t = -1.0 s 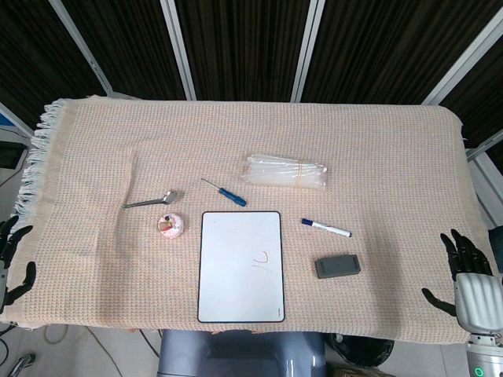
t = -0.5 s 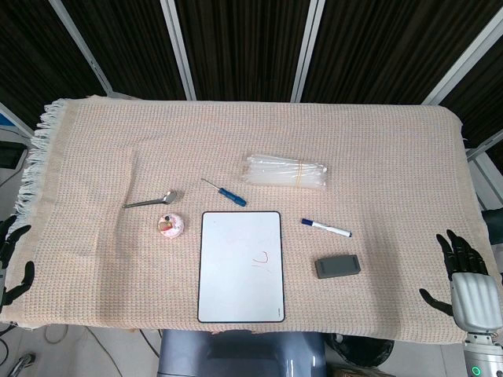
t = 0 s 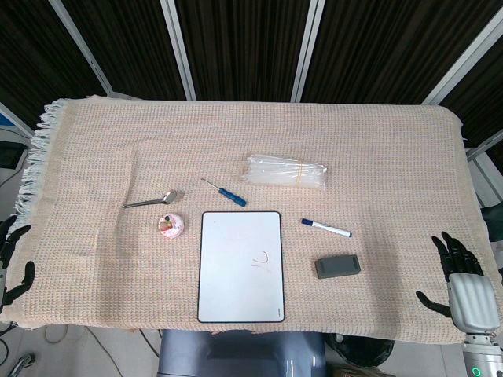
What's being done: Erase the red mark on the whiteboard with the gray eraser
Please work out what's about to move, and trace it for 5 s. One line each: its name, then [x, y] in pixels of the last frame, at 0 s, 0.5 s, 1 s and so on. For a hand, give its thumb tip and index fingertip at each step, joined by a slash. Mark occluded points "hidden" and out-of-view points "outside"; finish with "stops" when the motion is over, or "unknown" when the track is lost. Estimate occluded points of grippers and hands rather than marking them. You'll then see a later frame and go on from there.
gray eraser: [337, 266] [337, 266] [337, 266] [337, 266] [337, 266] [337, 266] [334, 262] [306, 253] [264, 247] [253, 248] [258, 262]
right robot hand: [417, 293]/[432, 237] [392, 302]/[390, 243] [354, 289]/[337, 242] [339, 280]/[324, 245] [340, 279]/[329, 251] [340, 278]/[330, 254] [334, 273]/[327, 251] [307, 264]/[299, 241] [266, 258]/[256, 236] [254, 259]/[244, 238] [259, 272]/[248, 251]

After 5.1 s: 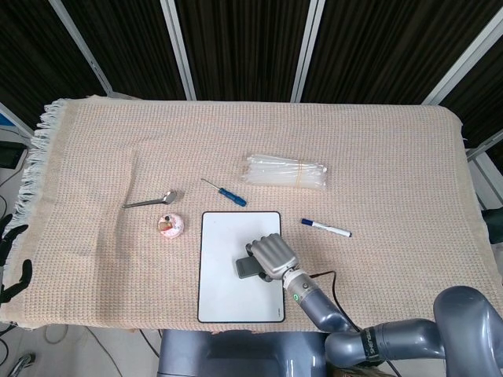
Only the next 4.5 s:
gray eraser: [259, 265] [266, 284] [264, 262] [273, 241] [277, 260] [310, 266] [332, 254] [337, 254] stops
right robot hand: [260, 275]/[249, 254] [268, 294]/[255, 273] [266, 272]/[255, 252] [273, 252]/[265, 231] [277, 271]/[267, 250] [311, 277]/[300, 255] [332, 265]/[324, 242] [340, 267]/[323, 218] [365, 265]/[354, 208] [410, 289]/[419, 229]

